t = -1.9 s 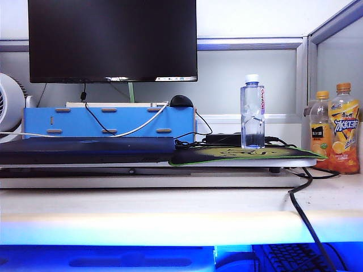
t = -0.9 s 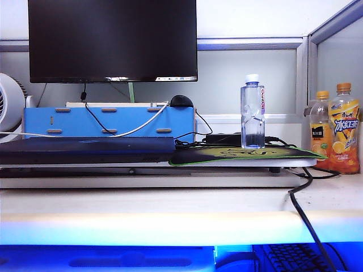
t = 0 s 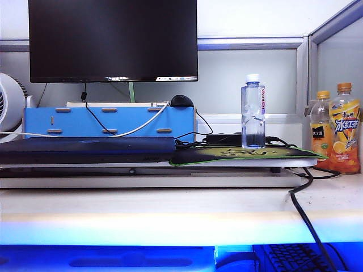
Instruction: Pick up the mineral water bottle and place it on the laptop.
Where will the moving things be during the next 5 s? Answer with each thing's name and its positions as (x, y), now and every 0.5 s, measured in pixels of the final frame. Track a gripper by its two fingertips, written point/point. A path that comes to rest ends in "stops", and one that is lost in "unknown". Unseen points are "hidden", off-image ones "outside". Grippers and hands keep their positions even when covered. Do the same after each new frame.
clear mineral water bottle with white cap: (253, 112) (253, 112) (253, 112) (253, 112) (253, 112) (253, 112) (253, 112) (253, 112) (253, 112) (252, 111) (220, 71)
robot's right gripper: outside outside outside (250, 50)/(288, 51) (232, 89)/(266, 85) (243, 89)/(276, 84) (238, 105)/(269, 99) (238, 106)/(269, 100) (247, 109)/(259, 106) (246, 107)/(257, 105) (218, 67)/(228, 67)

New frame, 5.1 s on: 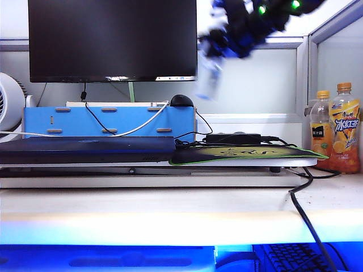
clear mineral water bottle with white cap: (213, 61) (159, 47) (127, 81) (128, 98) stops
robot's right gripper: (208, 57)/(218, 57) (151, 35)/(162, 37) (122, 75)/(133, 77) (117, 90)/(140, 92) (111, 41)/(143, 49) outside outside outside outside outside outside

